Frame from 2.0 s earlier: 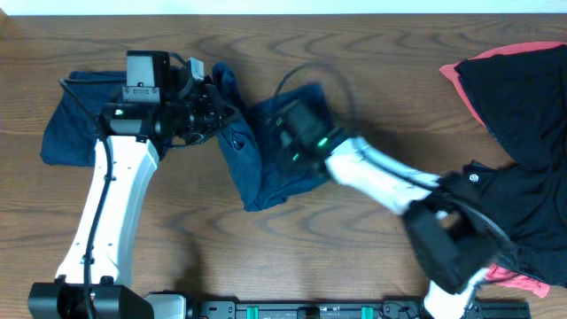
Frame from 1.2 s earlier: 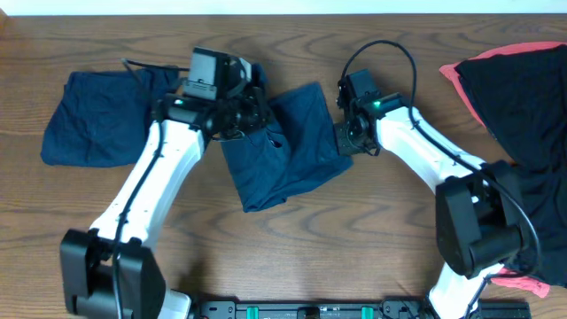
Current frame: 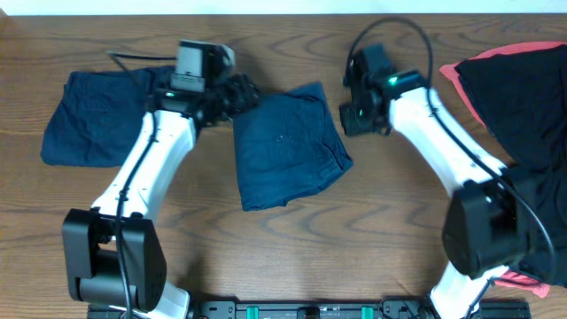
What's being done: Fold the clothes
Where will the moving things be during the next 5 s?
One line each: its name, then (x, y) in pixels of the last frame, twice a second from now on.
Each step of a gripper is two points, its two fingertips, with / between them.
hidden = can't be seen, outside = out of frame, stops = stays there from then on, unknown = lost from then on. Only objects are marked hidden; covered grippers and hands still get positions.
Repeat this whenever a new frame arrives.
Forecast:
navy blue shorts: (287, 147) (287, 147) (285, 153) (291, 155) (306, 150) (308, 149) (310, 149) (322, 156) (329, 159) (329, 159) (335, 161)
robot's left gripper: (240, 95)/(256, 88) (229, 73)/(244, 67) (232, 115)/(245, 111) (228, 173)/(234, 171) (225, 162)/(243, 157) (227, 123)/(262, 116) (242, 137)/(273, 128) (277, 143)/(298, 141) (272, 140)/(297, 133) (277, 144)/(303, 137) (294, 157)/(313, 157)
robot's right gripper: (348, 120)/(352, 119) (301, 149)/(303, 148) (305, 176)/(307, 175) (331, 147)/(332, 147) (337, 125)/(342, 123) (329, 114)/(352, 107) (336, 97)/(361, 89) (343, 100)/(367, 92) (348, 109)/(372, 102) stops

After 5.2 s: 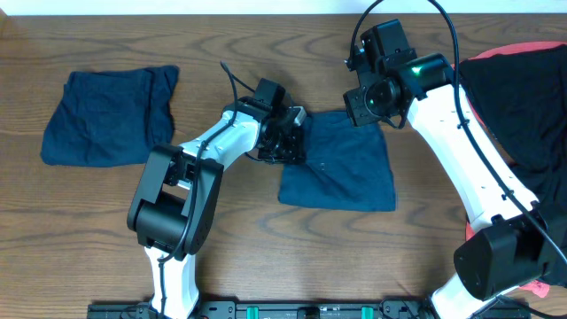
navy blue shorts: (338, 162) (255, 129) (171, 95) (129, 78) (115, 72) (108, 94) (107, 99) stops
robot's left gripper: (300, 159)/(302, 159) (225, 125)/(226, 125) (139, 89)/(140, 90) (95, 83)/(96, 83) (81, 81)/(82, 81) (18, 97)/(71, 92) (53, 88)/(101, 78) (186, 65)/(229, 71) (196, 116)/(239, 124) (172, 133)/(221, 141) (164, 169)/(213, 175)
robot's right gripper: (351, 113)/(374, 106) (352, 114)/(375, 107) (354, 113)/(378, 106) (356, 112)/(379, 105) (356, 112)/(379, 105) (356, 113)/(380, 105) (351, 107)/(380, 99) (355, 72)/(393, 71) (391, 89)/(439, 93) (410, 115)/(462, 121) (431, 149)/(486, 157)

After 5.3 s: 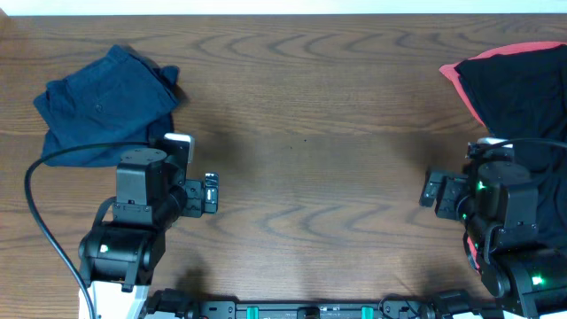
robot's left gripper: (165, 170)/(213, 176) (166, 171)/(214, 176) (167, 171)/(214, 176) (167, 171)/(214, 176) (167, 171)/(214, 177) (167, 171)/(214, 177) (167, 171)/(214, 177) (155, 185)/(205, 188) (150, 196)/(197, 194) (147, 178)/(195, 177) (148, 181)/(195, 179)
robot's right gripper: (429, 170)/(484, 177) (429, 162)/(485, 165) (434, 159)/(492, 160) (431, 172)/(486, 174) (421, 175)/(473, 177) stops

